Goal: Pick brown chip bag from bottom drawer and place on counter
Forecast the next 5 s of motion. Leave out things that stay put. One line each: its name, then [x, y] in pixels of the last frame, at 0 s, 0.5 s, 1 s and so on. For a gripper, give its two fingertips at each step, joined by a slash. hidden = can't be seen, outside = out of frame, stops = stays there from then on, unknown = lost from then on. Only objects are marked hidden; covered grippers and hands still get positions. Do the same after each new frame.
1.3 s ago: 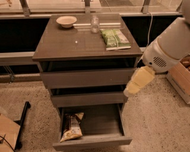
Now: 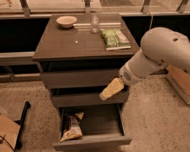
robot gripper with yellow fingers: [102, 97]/[132, 74] [95, 100]/[124, 82] [91, 103]/[120, 86] [89, 104]/[118, 90] [88, 106]/[116, 93] [87, 110]/[113, 101] [85, 114]/[109, 109] [83, 114]/[107, 111] [81, 114]/[104, 114] [79, 114]/[102, 116] [78, 114]/[100, 118]

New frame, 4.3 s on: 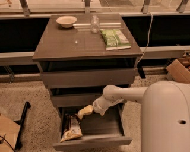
robot gripper with yellow fingers: [79, 114]/[102, 115] [78, 114]/[100, 117] [77, 114]/[99, 119] [76, 115]/[97, 120] [74, 115]/[93, 122] [71, 116]/[89, 126] [69, 118]/[86, 128] [68, 122]/[81, 129] [70, 125]/[78, 128] [72, 126]/[76, 127] [73, 125]/[77, 127]

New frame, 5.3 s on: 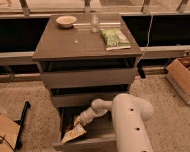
brown chip bag: [74, 128] [77, 128] [82, 127] [88, 125] [94, 123] [99, 117] [102, 110] [104, 102] [101, 89] [96, 77] [95, 68]
robot gripper with yellow fingers: [74, 125]/[78, 126] [76, 124]/[80, 126] [81, 124]/[85, 125] [87, 123]/[90, 124] [93, 122]/[96, 123] [97, 117]/[100, 117] [100, 109]/[103, 110] [102, 101]/[106, 102] [98, 89]/[102, 89] [94, 77]/[98, 77] [92, 68]/[96, 68]

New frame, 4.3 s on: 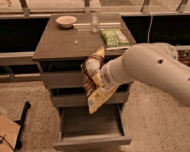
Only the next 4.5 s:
brown chip bag: [97, 80] [95, 71] [94, 62] [91, 56] [88, 48] [86, 40] [84, 36] [84, 35] [85, 37] [85, 39]
robot gripper with yellow fingers: [94, 80]/[98, 80] [93, 71]/[97, 71] [91, 61]/[95, 61] [87, 55]/[91, 55] [85, 46]/[89, 47] [82, 38]/[86, 39] [81, 34]/[85, 34] [80, 32]/[84, 32] [76, 34]/[89, 32] [71, 37]/[94, 32]

